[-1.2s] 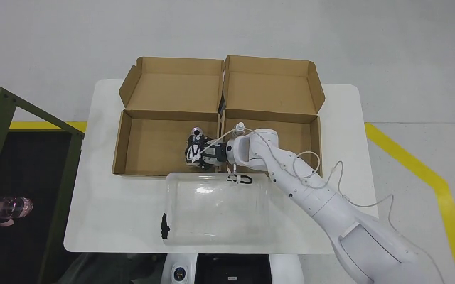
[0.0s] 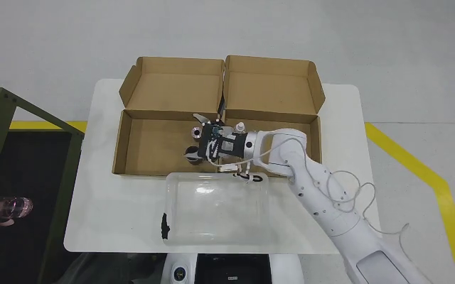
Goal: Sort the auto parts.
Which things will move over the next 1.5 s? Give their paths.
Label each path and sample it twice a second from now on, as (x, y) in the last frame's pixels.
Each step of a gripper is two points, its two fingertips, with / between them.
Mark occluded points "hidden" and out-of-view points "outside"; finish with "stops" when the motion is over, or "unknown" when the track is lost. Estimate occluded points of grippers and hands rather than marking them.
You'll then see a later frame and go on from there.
robot's right gripper: (187, 158)/(196, 116) (216, 162)/(239, 114) (245, 165)/(277, 124) (281, 167)/(321, 136)

